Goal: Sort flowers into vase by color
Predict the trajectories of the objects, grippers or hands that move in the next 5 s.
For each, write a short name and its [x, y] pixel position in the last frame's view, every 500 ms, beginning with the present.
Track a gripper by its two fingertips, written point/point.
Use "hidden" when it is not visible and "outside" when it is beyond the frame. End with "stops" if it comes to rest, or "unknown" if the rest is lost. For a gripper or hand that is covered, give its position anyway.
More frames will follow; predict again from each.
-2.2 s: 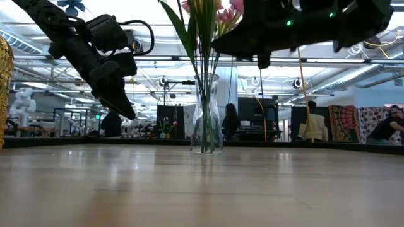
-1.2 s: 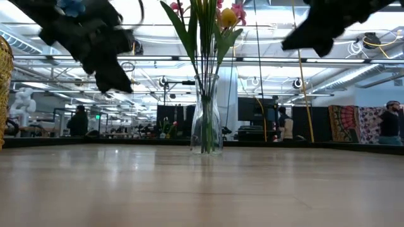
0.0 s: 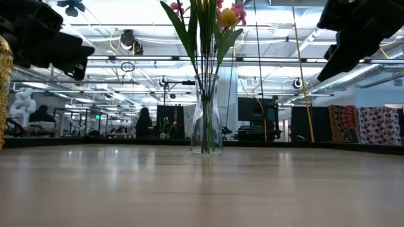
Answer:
robot's right gripper: [321, 78]/[319, 80] [320, 71]/[317, 76] [320, 67]/[316, 71] [323, 53]/[319, 58] stops

